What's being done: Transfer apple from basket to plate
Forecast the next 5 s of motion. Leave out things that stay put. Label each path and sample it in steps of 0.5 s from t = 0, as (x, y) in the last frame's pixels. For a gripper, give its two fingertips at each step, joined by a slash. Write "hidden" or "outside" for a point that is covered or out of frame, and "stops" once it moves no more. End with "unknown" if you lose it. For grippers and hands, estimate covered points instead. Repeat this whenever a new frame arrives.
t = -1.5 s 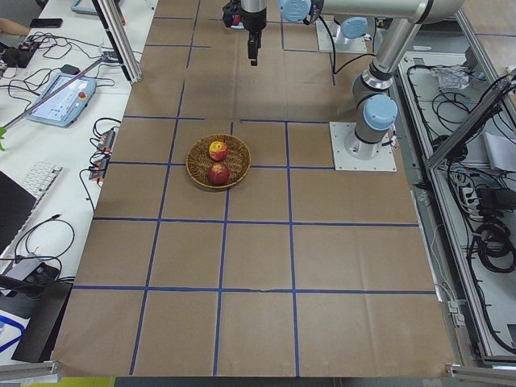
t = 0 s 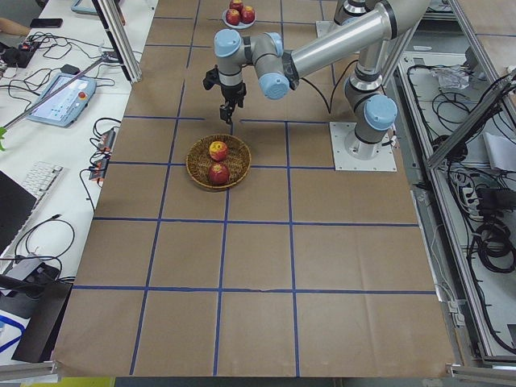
red and yellow apple: (218, 151) (218, 151) (218, 151) (218, 152) (218, 153) (217, 145) (216, 132) (222, 102) (228, 79) (230, 73) (230, 73)
robot's left gripper: (231, 122)/(241, 106) (217, 138)/(229, 124) (209, 150)/(222, 136) (211, 156)/(223, 142) (214, 163)/(225, 149) (216, 163)/(224, 153) (215, 147)/(221, 139) (223, 110)/(227, 102) (230, 87)/(232, 80) (231, 82)/(233, 76) (232, 83)/(234, 76)

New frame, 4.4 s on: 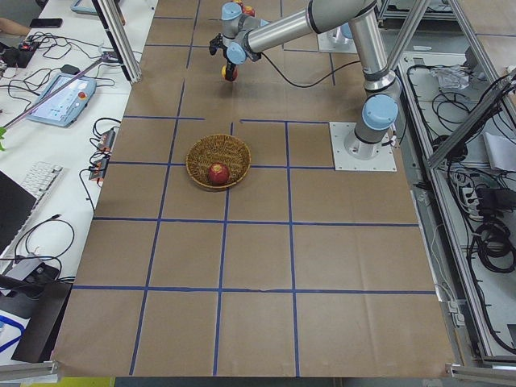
robot's left gripper: (231, 82)/(233, 76) (232, 83)/(234, 76) (232, 84)/(235, 74) (230, 73)/(234, 61) (235, 57)/(238, 43) (243, 55)/(246, 41) (241, 56)/(244, 40) (245, 58)/(249, 42) (249, 62)/(253, 47) stops
robot's right gripper: outside outside outside outside outside outside (229, 27)/(231, 16) (223, 61)/(226, 48) (227, 73)/(228, 61) (231, 80)/(232, 68) (233, 81)/(232, 69)

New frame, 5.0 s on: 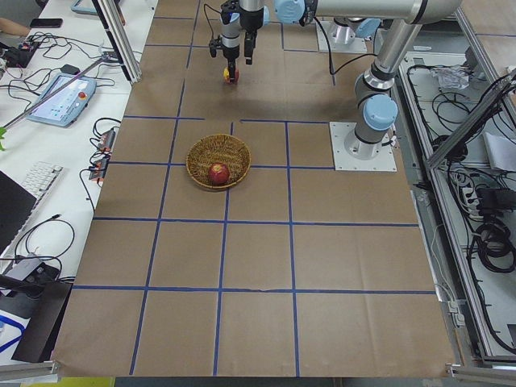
red and yellow apple: (231, 74) (230, 74) (228, 63) (223, 31) (221, 12) hidden hidden hidden hidden hidden hidden
robot's right gripper: (233, 81)/(233, 69) (230, 80)/(230, 71) (227, 77)/(227, 69) (220, 51)/(220, 44) (224, 5)/outside outside (234, 3)/outside (236, 5)/outside (238, 6)/(235, 0) (240, 5)/outside outside

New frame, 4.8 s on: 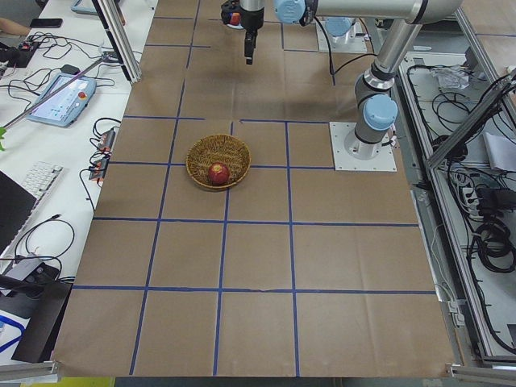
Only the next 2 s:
robot's right gripper: (239, 2)/outside outside outside outside outside

